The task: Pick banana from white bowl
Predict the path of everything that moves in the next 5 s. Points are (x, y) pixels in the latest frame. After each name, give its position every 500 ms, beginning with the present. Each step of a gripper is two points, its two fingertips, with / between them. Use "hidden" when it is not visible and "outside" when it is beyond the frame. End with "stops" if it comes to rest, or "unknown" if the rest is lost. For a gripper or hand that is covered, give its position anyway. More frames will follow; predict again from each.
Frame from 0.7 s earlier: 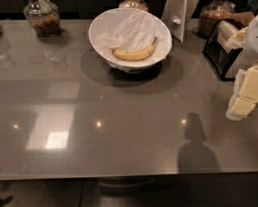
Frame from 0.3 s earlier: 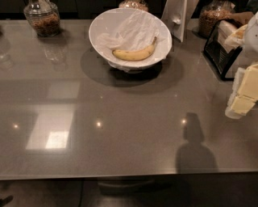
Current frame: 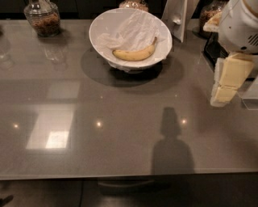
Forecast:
robot gripper with yellow fingers: (217, 104)/(205, 28) (192, 79)/(161, 9) (183, 68)/(145, 1) (178, 59)/(141, 0) (165, 46)/(133, 0) (150, 39)/(125, 0) (142, 42)/(122, 5) (141, 46)/(123, 14) (142, 51)/(127, 25) (142, 57)/(131, 33) (143, 61)/(134, 42)

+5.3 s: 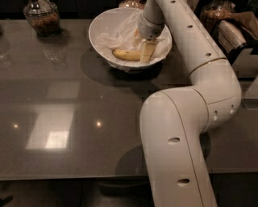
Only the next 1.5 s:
robot gripper with yellow fingers: (144, 62)/(135, 44) (143, 61)/(137, 48) (143, 59)/(138, 48) (144, 55)/(139, 45)

